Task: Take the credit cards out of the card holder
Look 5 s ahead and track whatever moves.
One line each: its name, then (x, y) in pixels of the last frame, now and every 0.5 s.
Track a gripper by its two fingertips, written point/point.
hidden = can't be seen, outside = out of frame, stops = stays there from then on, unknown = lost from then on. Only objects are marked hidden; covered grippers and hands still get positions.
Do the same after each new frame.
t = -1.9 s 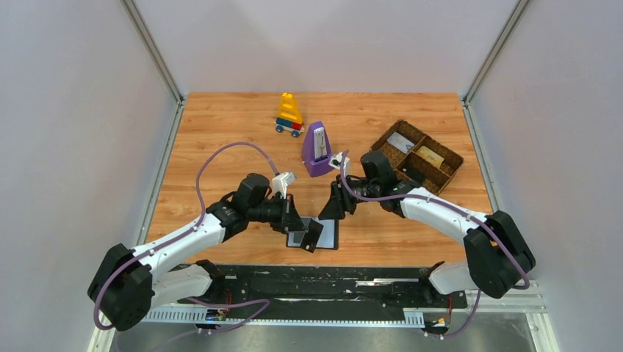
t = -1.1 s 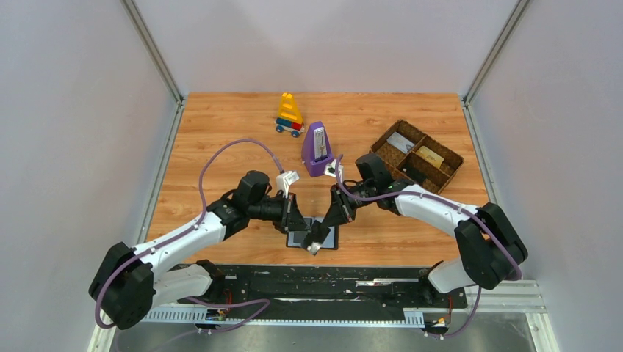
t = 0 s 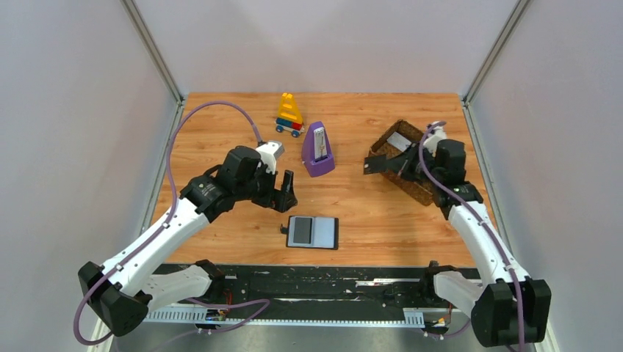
black card holder: (312, 232) (312, 232) (312, 232) (312, 232) (312, 232) (312, 232) (312, 232) (312, 232) (312, 232) (321, 232) (326, 231)
black credit card: (376, 164) (404, 163) (419, 163) (414, 166) (412, 168) (412, 170) stops
black credit card: (302, 230) (302, 230) (302, 230) (302, 230) (302, 230) (302, 230) (302, 230) (302, 230) (302, 230) (310, 230) (316, 230)
robot's left gripper: (272, 193)/(297, 202) (259, 195)/(285, 205) (258, 195)/(284, 204) (258, 195)/(284, 204) (256, 194)/(283, 203) (256, 193)/(282, 203) (255, 193)/(282, 202) (261, 206)/(287, 211) (276, 228)/(295, 229) (294, 232)/(297, 232) (294, 227)/(307, 226)
robot's right gripper: (385, 162)/(385, 162) (430, 158)/(430, 158) (428, 163)/(428, 163) (425, 163)/(425, 163) (422, 163)/(422, 164) (420, 167)/(422, 170) (421, 169)/(425, 174) (425, 159)/(430, 165) (380, 179)/(385, 182) (336, 217)/(340, 218) (327, 224)/(330, 224)

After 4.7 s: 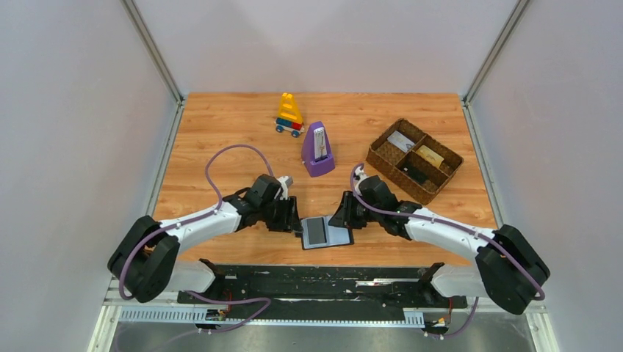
robot's left gripper: (292, 230)/(304, 230) (307, 225)/(314, 226) (310, 234)/(312, 234) stops

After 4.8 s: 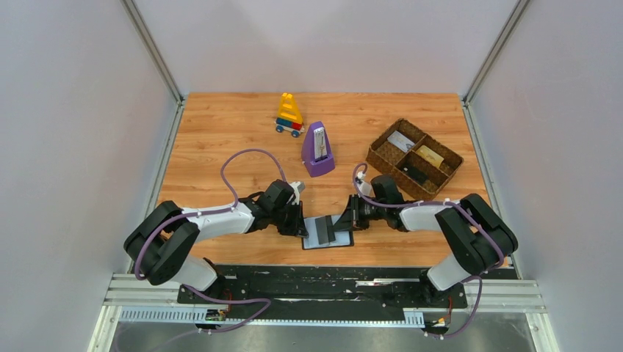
black credit card: (325, 229) (330, 228) (328, 229) (328, 229) (329, 229) (329, 228) (326, 217) (324, 207) (322, 198) (322, 201) (322, 204)
robot's left gripper: (307, 235)/(308, 235) (301, 237)/(305, 237) (305, 222)/(314, 222) (319, 225)/(321, 225) (320, 228)/(322, 228) (320, 228)/(322, 228) (311, 225)/(323, 225) (306, 198)/(324, 191) (315, 202)/(325, 196) (314, 208)/(326, 198) (321, 204)/(321, 204)
robot's right gripper: (333, 228)/(333, 228) (338, 225)/(338, 225) (338, 216)/(340, 216) (334, 217)/(338, 218) (333, 221)/(338, 222) (334, 222)/(334, 222) (342, 205)/(342, 205) (335, 201)/(335, 201) (331, 204)/(331, 204) (325, 208)/(325, 208) (323, 221)/(330, 210)

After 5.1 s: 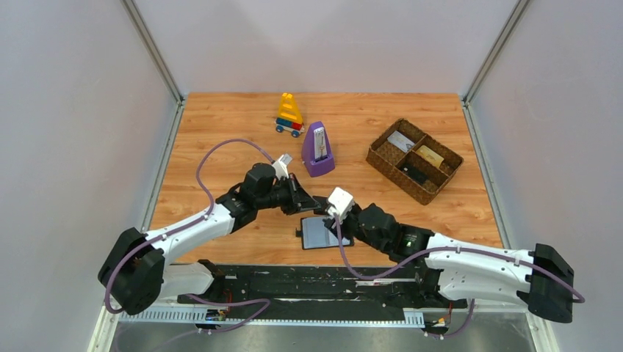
black credit card: (322, 205) (324, 214) (325, 222) (326, 228) (328, 218) (332, 194) (334, 185) (332, 192) (328, 205) (325, 214) (326, 215)
robot's left gripper: (320, 205)/(320, 205) (316, 205)/(316, 205) (320, 216)/(320, 216) (319, 226)/(319, 226) (316, 221)/(320, 225) (317, 201)/(324, 205) (329, 197)/(331, 197) (330, 203)/(330, 203) (320, 220)/(320, 220) (318, 226)/(318, 226) (318, 226)/(318, 226)
robot's right gripper: (325, 219)/(333, 207) (336, 198)/(344, 193) (327, 218)/(333, 209) (325, 222)/(330, 212) (324, 220)/(324, 220) (336, 188)/(336, 188) (339, 182)/(339, 182) (336, 192)/(340, 190) (340, 194)/(343, 189) (334, 202)/(335, 199) (332, 202)/(332, 202)

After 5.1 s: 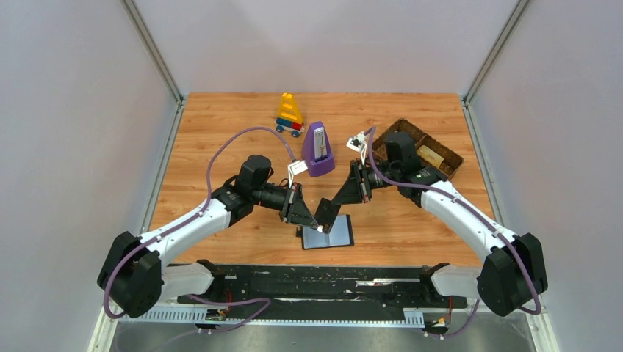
black credit card: (326, 215) (352, 183) (380, 165) (410, 163) (420, 164) (417, 168) stops
robot's left gripper: (318, 226)/(318, 226) (310, 216)/(321, 223) (298, 206)/(313, 217) (286, 206)/(304, 219) (283, 205)/(302, 219) (283, 206)/(301, 219) (282, 205)/(301, 219) (281, 205)/(300, 218) (281, 204)/(300, 218) (277, 202)/(298, 215) (281, 206)/(302, 214)
robot's right gripper: (331, 202)/(331, 202) (347, 181)/(347, 181) (412, 150)/(412, 150) (435, 158)/(435, 158) (431, 162)/(431, 162) (428, 166)/(428, 166) (423, 168)/(424, 170) (423, 163)/(424, 168) (423, 163)/(425, 169) (424, 162)/(427, 169) (414, 153)/(419, 158)

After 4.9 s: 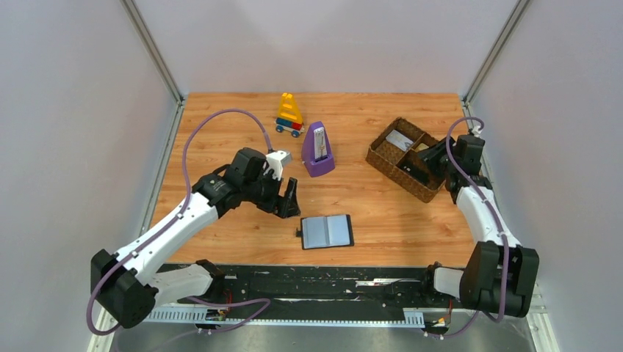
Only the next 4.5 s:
robot's left gripper: (280, 205)/(300, 213) (290, 223)/(309, 224) (303, 229)/(304, 229) (306, 228)/(306, 228) (306, 229)/(306, 229) (304, 230)/(304, 230) (303, 230)/(303, 230) stops
robot's right gripper: (418, 153)/(423, 158) (368, 177)/(374, 179) (342, 201)/(348, 202) (321, 226)/(334, 226) (315, 233)/(328, 232) (325, 226)/(336, 225) (348, 221)/(359, 222) (325, 223)/(338, 223) (316, 234)/(329, 233) (311, 234)/(326, 232)

